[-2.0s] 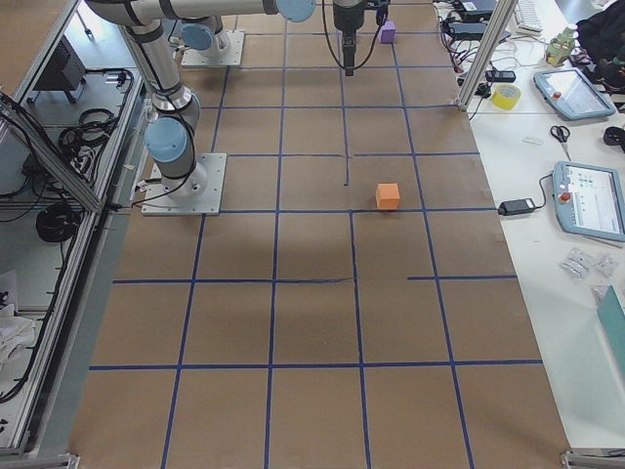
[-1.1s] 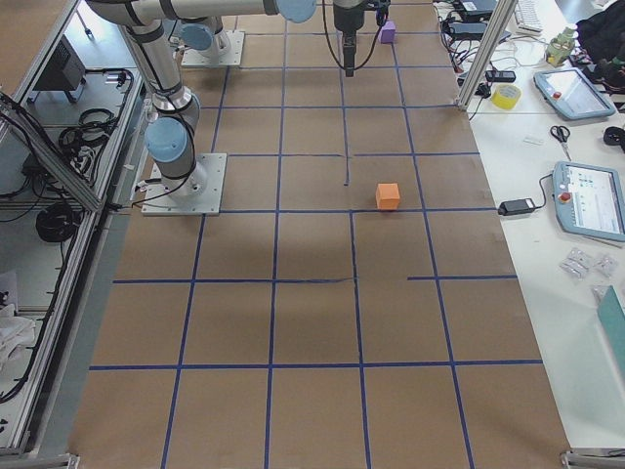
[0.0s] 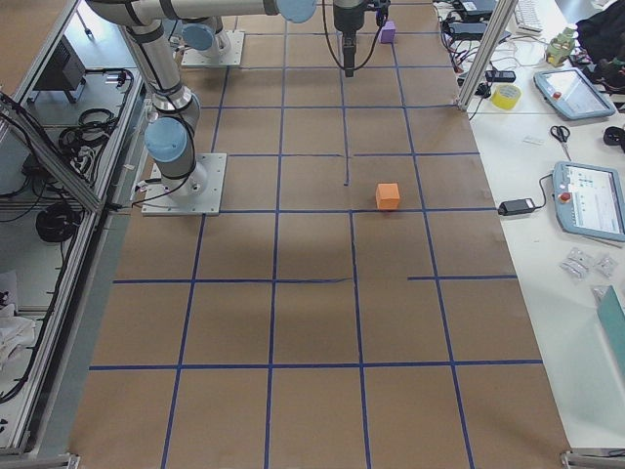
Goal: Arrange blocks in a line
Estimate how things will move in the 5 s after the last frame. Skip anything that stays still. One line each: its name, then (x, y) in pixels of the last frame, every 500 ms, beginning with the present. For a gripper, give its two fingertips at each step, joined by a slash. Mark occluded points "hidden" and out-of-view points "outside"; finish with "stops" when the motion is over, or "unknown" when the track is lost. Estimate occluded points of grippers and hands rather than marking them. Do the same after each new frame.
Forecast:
robot's right gripper: (351, 56)/(350, 76) (351, 56)/(350, 76) (350, 58)/(349, 78) (349, 59)/(348, 79) (348, 61)/(347, 81) (348, 62)/(347, 82) (348, 64)/(348, 84) (358, 72)/(358, 92) (373, 98)/(374, 120) (377, 142)/(381, 164) (381, 169)/(384, 191)

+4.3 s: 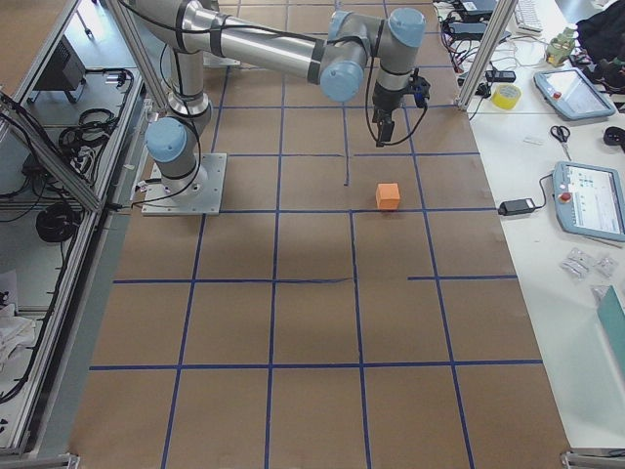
orange block: (388, 196) (388, 196) (388, 196) (388, 196) (388, 195) (388, 194) (389, 161) (386, 128) (381, 100) (377, 96) (373, 93)
robot's right gripper: (376, 126)/(379, 148) (378, 160)/(382, 183) (387, 181)/(389, 203) (391, 183)/(393, 204) (391, 184)/(393, 204) (391, 187)/(393, 200) (393, 153)/(397, 165) (389, 113)/(392, 124) (384, 90)/(386, 100) (379, 84)/(380, 94) (378, 82)/(379, 96)

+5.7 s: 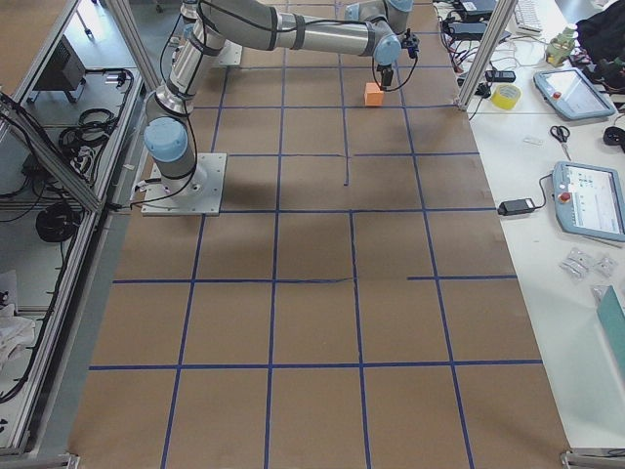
orange block: (374, 95) (374, 95) (374, 95) (374, 95) (374, 95) (374, 95) (374, 92) (375, 87) (376, 74) (377, 52) (375, 38)
robot's left gripper: outside outside/(353, 4) (362, 24)/(365, 37) (372, 51)/(374, 65) (380, 66)/(383, 80) (378, 77)/(382, 90) (378, 85)/(381, 98) (376, 88)/(378, 96) (378, 69)/(379, 77) (380, 47)/(381, 54) (379, 31)/(379, 39)
robot's right gripper: (380, 72)/(383, 89) (378, 63)/(382, 82) (367, 58)/(368, 79) (349, 57)/(350, 78) stops

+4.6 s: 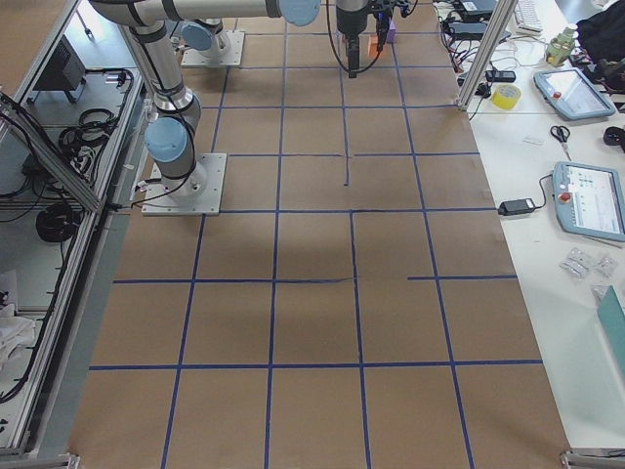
orange block: (377, 47) (374, 36) (372, 28) (370, 28) (368, 27) (367, 29) stops
robot's left gripper: (380, 43)/(381, 50) (378, 30)/(378, 37) (375, 25)/(375, 32) (375, 22)/(375, 29) (373, 23)/(373, 30) (372, 25)/(373, 32) (371, 27)/(371, 34) (369, 28)/(370, 35) (369, 26)/(371, 35) (370, 21)/(372, 32) (367, 9)/(368, 21)

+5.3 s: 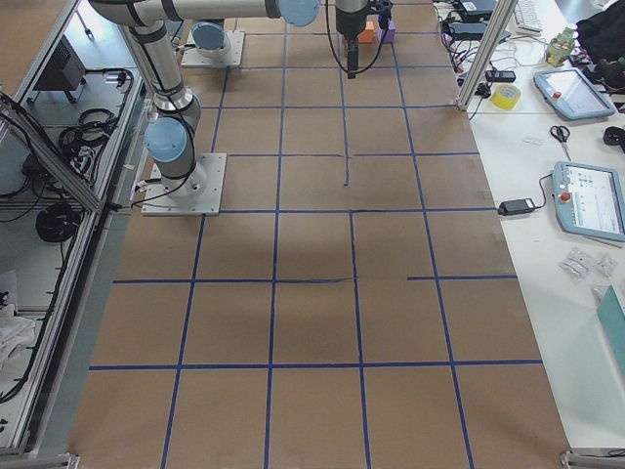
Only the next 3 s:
robot's left gripper: outside/(364, 10) outside outside outside outside outside outside

